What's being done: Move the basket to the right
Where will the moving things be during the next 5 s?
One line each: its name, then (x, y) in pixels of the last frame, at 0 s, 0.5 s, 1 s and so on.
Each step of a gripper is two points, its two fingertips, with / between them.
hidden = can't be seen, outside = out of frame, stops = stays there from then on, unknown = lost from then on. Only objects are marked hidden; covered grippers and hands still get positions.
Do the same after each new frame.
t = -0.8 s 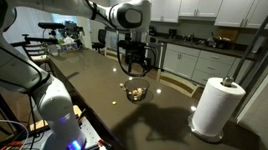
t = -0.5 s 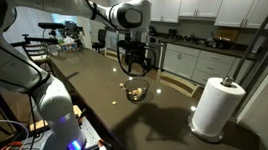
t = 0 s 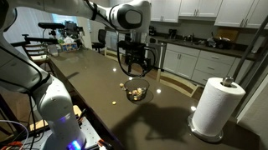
black wire mesh basket: (137, 90) (137, 90) (137, 90) (137, 90) (137, 90) (137, 89) (140, 88) (144, 85) (149, 82) (153, 82) (161, 88)
gripper: (143, 77)/(130, 73) (143, 75)/(131, 73) (140, 75)/(129, 73) (138, 78)/(127, 74) (132, 82)/(122, 78) (130, 88)/(120, 86) (132, 90)/(128, 90) (134, 89)/(134, 89) (139, 84)/(139, 84) (143, 84)/(143, 84) (149, 88)/(149, 88)

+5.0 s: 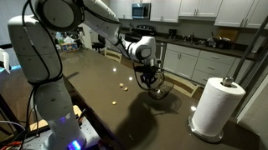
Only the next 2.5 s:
black wire mesh basket: (161, 88) (160, 92) (159, 96) stops
gripper: (149, 88)/(149, 88) (148, 92)/(147, 92) (148, 94)/(146, 93) (151, 93)/(144, 90) (150, 89)/(139, 85) (146, 87)/(135, 84)

